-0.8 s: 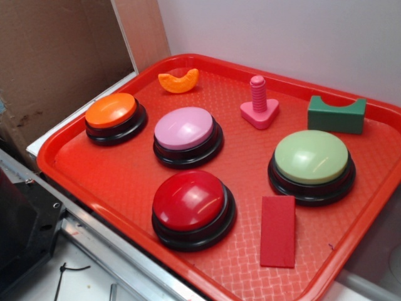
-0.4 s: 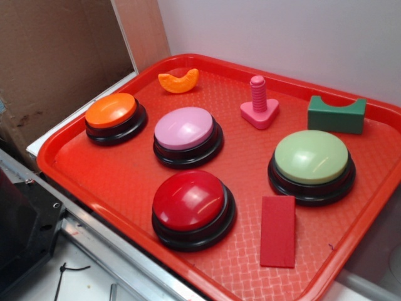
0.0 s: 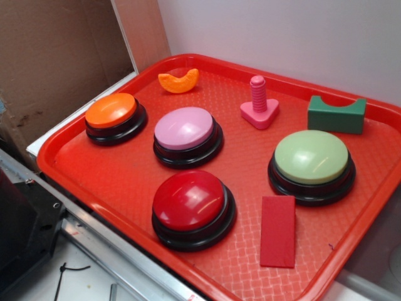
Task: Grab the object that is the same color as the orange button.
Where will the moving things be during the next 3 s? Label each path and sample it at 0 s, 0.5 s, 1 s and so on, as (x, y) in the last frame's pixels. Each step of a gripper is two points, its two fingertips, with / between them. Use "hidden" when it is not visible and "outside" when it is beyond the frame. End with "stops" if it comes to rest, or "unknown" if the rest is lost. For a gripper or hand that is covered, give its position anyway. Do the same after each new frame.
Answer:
orange toy fruit slice: (179, 83) (179, 83) (179, 83) (179, 83) (179, 83) (179, 82) (168, 74)
robot's right gripper: outside outside outside/(143, 1) (167, 40)/(172, 59) (174, 64)/(179, 84) (174, 90)/(179, 106) (169, 93)/(174, 104)

